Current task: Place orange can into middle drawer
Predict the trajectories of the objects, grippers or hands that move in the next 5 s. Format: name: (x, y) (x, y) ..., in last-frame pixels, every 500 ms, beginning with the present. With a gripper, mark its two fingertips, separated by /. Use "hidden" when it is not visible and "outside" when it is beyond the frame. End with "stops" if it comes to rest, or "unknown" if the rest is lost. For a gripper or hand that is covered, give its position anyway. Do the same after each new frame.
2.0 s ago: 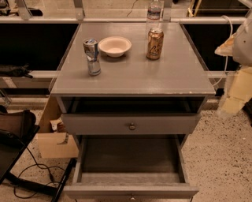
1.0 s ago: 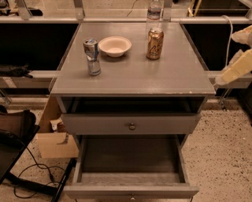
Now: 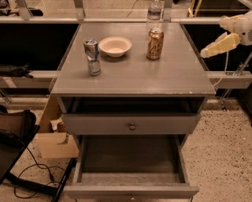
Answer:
orange can: (155, 44) (155, 44) (155, 44) (155, 44) (152, 44) (148, 45) (146, 45) (147, 43) (150, 33) (165, 12) (177, 3)
robot gripper: (202, 54)/(220, 23) (188, 53)/(204, 26) (168, 53)/(180, 28) (154, 56)/(164, 30) (146, 54)/(156, 33) (142, 51)/(150, 36) (141, 49)/(148, 37) (142, 47)/(149, 34) (144, 39)/(152, 23) (160, 19)/(168, 5) (171, 8)/(179, 0)

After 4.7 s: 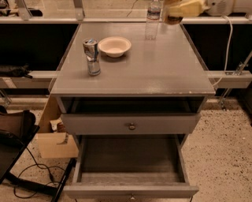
orange can: (173, 5) (179, 1) (192, 41) (203, 88) (202, 110) (180, 130) (158, 149) (141, 163) (134, 165) (132, 162) (130, 157)
robot gripper: (169, 11)/(175, 0) (173, 7)/(181, 0) (183, 50)/(194, 34) (192, 102)/(204, 76) (191, 121)/(202, 100) (171, 141)/(180, 120) (151, 160)/(159, 140) (135, 173)/(142, 154) (129, 174)/(135, 155) (126, 171)/(132, 152) (125, 165)/(131, 149)

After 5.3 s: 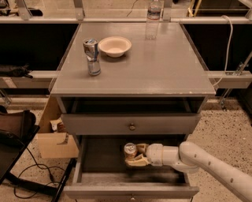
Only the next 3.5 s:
robot gripper: (126, 162)/(132, 147) (125, 163)/(131, 149) (124, 165)/(130, 151) (125, 163)/(130, 149) (126, 168)/(133, 144) (131, 178)/(138, 141) (141, 186)/(144, 144) (156, 198)/(150, 150)

